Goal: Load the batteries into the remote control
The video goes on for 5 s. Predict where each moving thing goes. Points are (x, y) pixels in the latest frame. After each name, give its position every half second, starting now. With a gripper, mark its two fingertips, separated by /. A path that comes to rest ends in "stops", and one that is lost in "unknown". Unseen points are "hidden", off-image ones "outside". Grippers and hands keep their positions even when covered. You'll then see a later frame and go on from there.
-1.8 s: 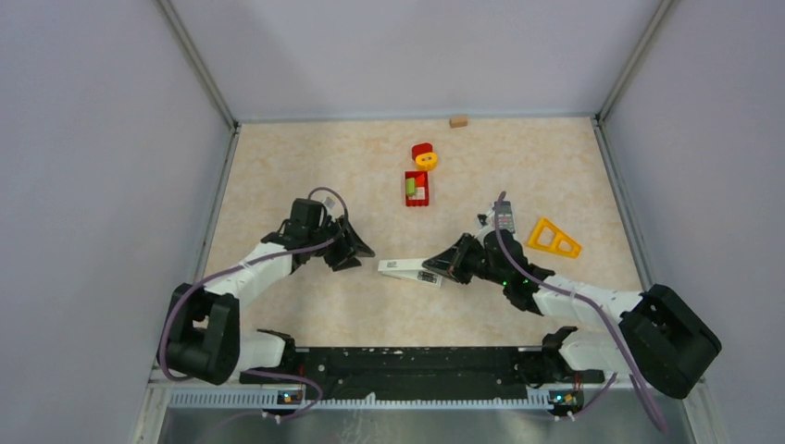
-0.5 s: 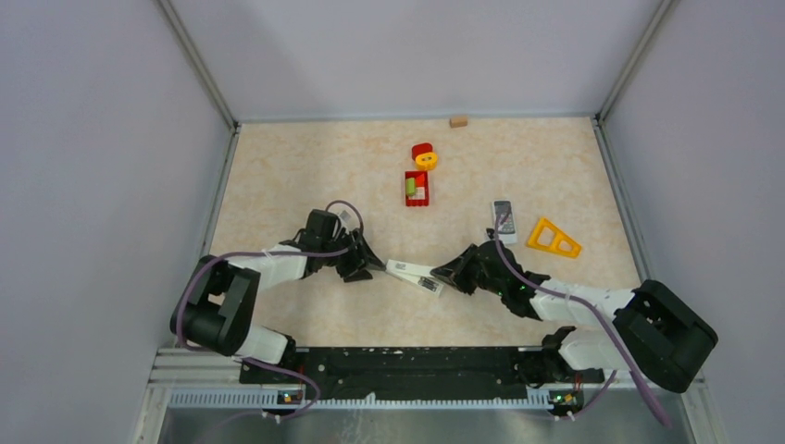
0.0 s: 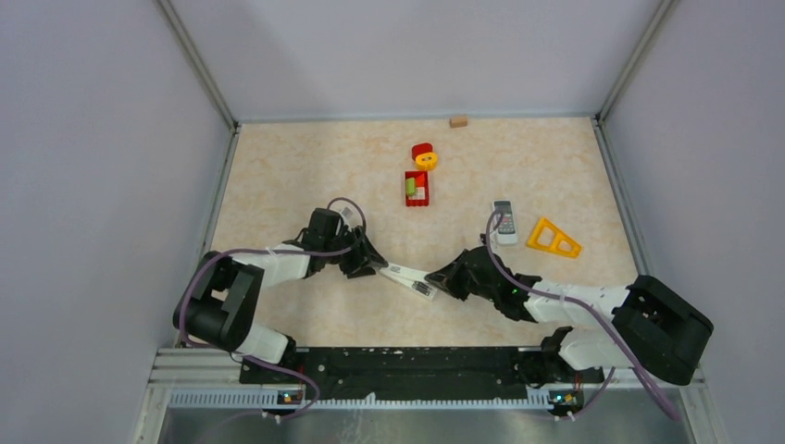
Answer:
robot's right gripper: (428, 278)/(429, 278) (428, 278)/(429, 279) (429, 281)/(429, 281) (430, 283)/(430, 284) (426, 285)/(426, 285) (427, 286)/(428, 286) (428, 286)/(432, 291) (439, 286)/(452, 299) (431, 287)/(446, 298) (433, 292)/(435, 293) (427, 291)/(429, 292)

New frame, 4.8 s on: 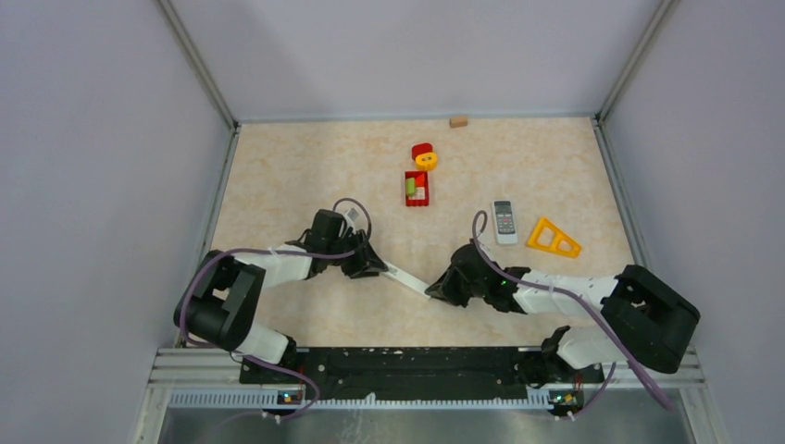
robot's left gripper: (379, 273)/(386, 269) (372, 270)/(383, 266) (369, 270)/(379, 266) (364, 266)/(373, 264) (350, 264)/(362, 262) (354, 247)/(375, 243) (376, 258)/(383, 257) (377, 259)/(381, 258) (378, 255)/(380, 254) (371, 254)/(377, 252) (361, 251)/(382, 245)
robot's right gripper: (428, 291)/(430, 293) (426, 289)/(428, 291) (426, 288)/(427, 290) (426, 285)/(428, 286) (429, 284)/(430, 285) (428, 283)/(430, 285) (426, 283)/(429, 285) (426, 283)/(429, 285) (421, 284)/(425, 287) (418, 268)/(433, 277) (425, 269)/(434, 275)

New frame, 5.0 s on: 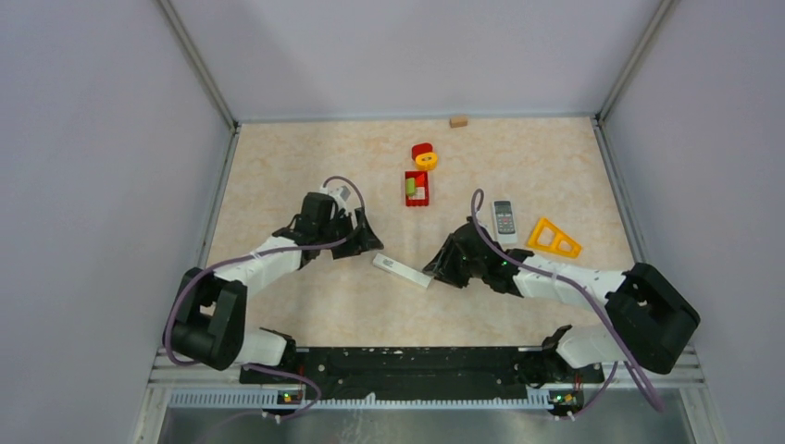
white remote control: (402, 271) (401, 269) (400, 267) (398, 265) (397, 265) (397, 265) (401, 261) (405, 258) stops
white battery cover: (402, 271) (401, 269) (400, 267) (398, 265) (397, 265) (397, 265) (401, 261) (405, 258) stops
robot's left gripper: (362, 251)/(382, 246) (372, 266)/(379, 263) (379, 262)/(382, 260) (365, 260)/(382, 254) (363, 247)/(380, 242) (369, 250)/(381, 247) (377, 249)/(381, 248) (371, 252)/(384, 248) (370, 253)/(385, 249) (376, 256)/(381, 255) (377, 250)/(377, 250)

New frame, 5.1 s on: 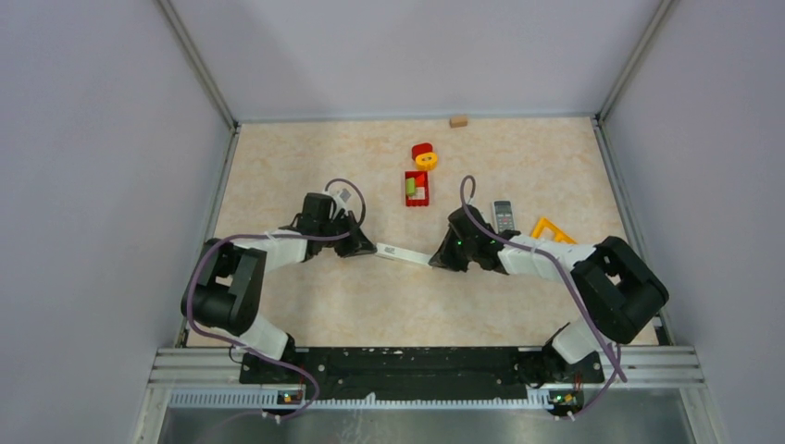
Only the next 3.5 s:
white remote control: (405, 255) (405, 255) (405, 255) (417, 251) (454, 239) (478, 231) stops
white battery cover: (405, 255) (405, 255) (405, 255) (417, 251) (454, 239) (478, 231) stops
robot's left gripper: (376, 250)/(376, 250) (366, 231)/(382, 224) (318, 218)/(346, 202) (308, 221)/(336, 204) (309, 226)/(338, 209) (310, 223)/(338, 206) (282, 210)/(315, 196) (200, 222)/(239, 201)
robot's right gripper: (431, 262)/(432, 263) (414, 236)/(434, 239) (399, 263)/(415, 246) (411, 255)/(414, 251) (453, 238)/(459, 235) (472, 236)/(489, 235) (496, 192)/(529, 196) (614, 197)/(655, 221)

